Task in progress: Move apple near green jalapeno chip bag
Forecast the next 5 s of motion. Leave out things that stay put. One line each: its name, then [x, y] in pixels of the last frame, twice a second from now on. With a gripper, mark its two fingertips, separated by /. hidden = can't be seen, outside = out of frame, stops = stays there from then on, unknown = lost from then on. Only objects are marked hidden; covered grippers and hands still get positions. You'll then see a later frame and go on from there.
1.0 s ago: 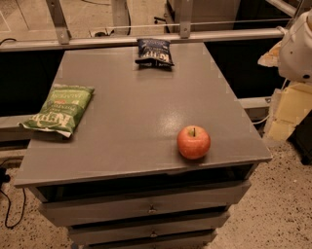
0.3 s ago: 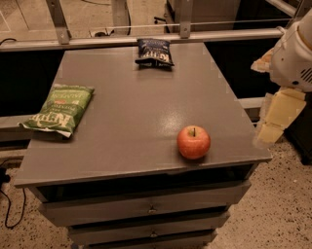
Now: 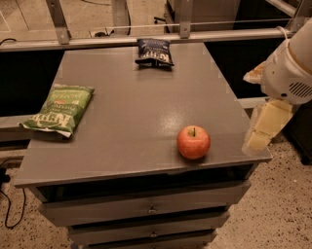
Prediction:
red apple: [194, 142] [194, 142] [194, 142] [194, 142] [193, 141] [196, 133] [207, 114] [204, 111] [193, 105] [163, 102] [135, 100]
robot gripper: [249, 152]/[245, 78] [230, 162]/[231, 93] [212, 172]/[217, 106] [198, 168]/[206, 113] [187, 159]/[190, 128] [190, 151]/[193, 121] [202, 133]/[204, 101] [199, 130]/[201, 98] [189, 124]/[191, 91] [159, 121]/[161, 89] [132, 118]/[134, 88]

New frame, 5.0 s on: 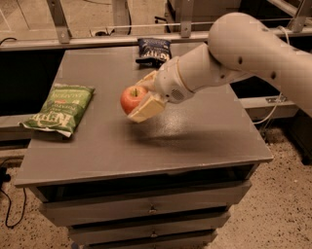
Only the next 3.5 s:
red apple: [135, 100] [118, 98] [106, 97] [100, 99] [95, 100] stops
robot gripper: [132, 118]/[134, 88] [115, 115]/[116, 86] [103, 113]/[105, 86] [96, 114]/[98, 88] [92, 115]/[94, 89] [91, 121]/[95, 82] [99, 124]/[105, 72] [106, 122]/[112, 69]

